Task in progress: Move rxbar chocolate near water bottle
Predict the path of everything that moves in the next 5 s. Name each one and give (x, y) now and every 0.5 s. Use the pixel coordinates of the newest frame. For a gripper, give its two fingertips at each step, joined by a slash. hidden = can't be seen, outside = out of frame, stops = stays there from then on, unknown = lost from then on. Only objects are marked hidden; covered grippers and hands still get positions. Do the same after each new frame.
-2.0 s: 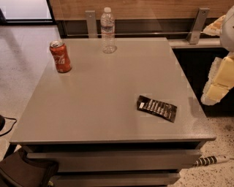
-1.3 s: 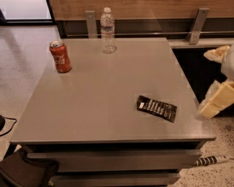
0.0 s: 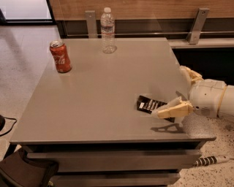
black rxbar chocolate bar: (157, 108) (157, 108) (157, 108) (157, 108) (157, 108) (154, 109) (152, 110) stops
robot gripper: (153, 114)/(181, 68) (153, 118)/(182, 73) (153, 124)/(181, 81) (152, 128)/(177, 89) (150, 129)/(167, 96) (150, 123)/(161, 102) (150, 120)/(159, 104) (150, 119)/(158, 104) stops

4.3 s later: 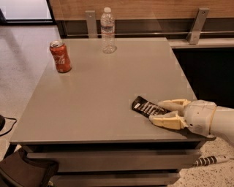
black rxbar chocolate bar: (152, 110) (152, 110) (152, 110) (152, 110) (152, 110) (154, 108) (157, 105) (164, 92) (171, 75) (168, 45) (166, 40)
robot gripper: (150, 118)/(158, 104) (150, 118)/(158, 104) (150, 117)/(158, 104) (150, 117)/(158, 104) (150, 117)/(158, 104) (153, 115)/(161, 101) (155, 112)/(164, 98) (162, 100)/(171, 85) (168, 82)/(179, 66) (165, 50)/(176, 35) (163, 44)/(173, 31)

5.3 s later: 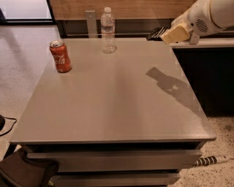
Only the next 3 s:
black rxbar chocolate bar: (164, 35) (158, 35) (149, 38) (140, 43) (131, 47) (127, 49) (126, 49)
robot gripper: (161, 38)/(171, 26) (156, 38)/(164, 27) (148, 41)/(156, 31) (140, 45)/(146, 36) (132, 50)/(137, 42) (128, 51)/(134, 43) (127, 52)/(132, 43)

